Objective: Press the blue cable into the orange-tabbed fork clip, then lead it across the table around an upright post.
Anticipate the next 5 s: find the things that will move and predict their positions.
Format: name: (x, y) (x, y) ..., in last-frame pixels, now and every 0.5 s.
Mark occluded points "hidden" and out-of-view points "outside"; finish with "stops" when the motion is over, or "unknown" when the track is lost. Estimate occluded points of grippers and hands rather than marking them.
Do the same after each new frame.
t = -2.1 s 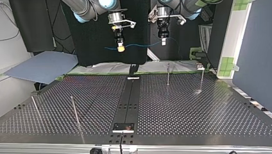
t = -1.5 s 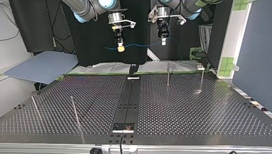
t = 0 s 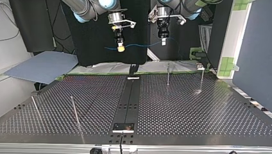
blue cable: (147, 46) (147, 46) (147, 46) (147, 46) (148, 45) (149, 43) (150, 43) (150, 43) (151, 46) (151, 49) (153, 54)
robot's left gripper: (164, 44) (164, 44) (164, 44) (164, 44) (164, 45) (164, 45) (164, 45) (164, 45) (161, 41) (165, 46) (169, 51)
robot's right gripper: (122, 49) (122, 49) (122, 49) (122, 49) (123, 48) (125, 43) (125, 43) (125, 43) (130, 47) (128, 55) (132, 57)

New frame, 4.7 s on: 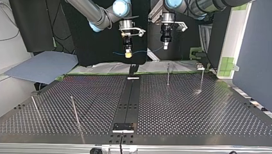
blue cable: (151, 51) (155, 56) (156, 56) (157, 57) (158, 59) (157, 60) (157, 61) (158, 62) stops
robot's left gripper: (166, 48) (170, 54) (174, 55) (176, 52) (175, 55) (176, 59) (175, 59) (176, 63) stops
robot's right gripper: (129, 55) (134, 58) (133, 59) (136, 59) (136, 63) (134, 65) stops

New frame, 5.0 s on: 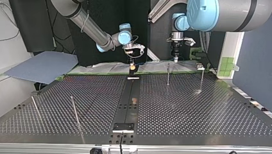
blue cable: (158, 63) (158, 63) (157, 63) (156, 64) (156, 67) (156, 68) stops
robot's left gripper: (176, 62) (176, 60) (174, 62) (174, 61) (174, 67) (175, 68) (174, 74) (176, 73) (177, 70) (176, 65) (175, 63)
robot's right gripper: (133, 67) (134, 66) (132, 67) (130, 67) (130, 68) (131, 68) (129, 70) stops

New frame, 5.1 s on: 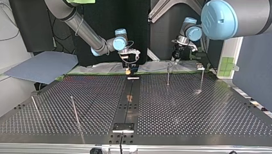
robot's left gripper: (175, 62) (175, 64) (174, 63) (172, 62) (171, 61) (171, 61) (170, 61) (166, 59) (160, 63) (161, 67) (163, 67)

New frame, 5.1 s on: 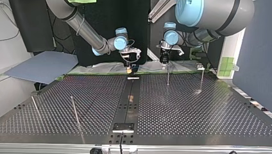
blue cable: (156, 70) (156, 70) (156, 70) (156, 70) (156, 70) (156, 70) (156, 70) (156, 70) (154, 71) (151, 75) (148, 80)
robot's left gripper: (163, 67) (164, 68) (161, 70) (161, 71) (160, 72) (159, 73) (159, 72) (159, 72) (159, 72) (158, 75) (158, 80)
robot's right gripper: (130, 70) (130, 70) (130, 70) (130, 70) (130, 70) (130, 70) (131, 70) (131, 69) (128, 73) (127, 79) (125, 86)

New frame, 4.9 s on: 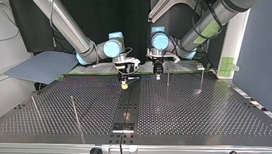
blue cable: (149, 79) (144, 85) (138, 91) (133, 97) (127, 102) (119, 108) (109, 114) (99, 118) (90, 120) (80, 120) (72, 120)
robot's left gripper: (158, 79) (156, 86) (153, 91) (152, 99) (148, 104) (142, 112) (135, 120) (128, 127) (119, 125) (110, 124) (102, 122)
robot's right gripper: (125, 85) (123, 91) (117, 97) (111, 102) (104, 107) (92, 111) (79, 115) (68, 116) (57, 117) (47, 119) (37, 118)

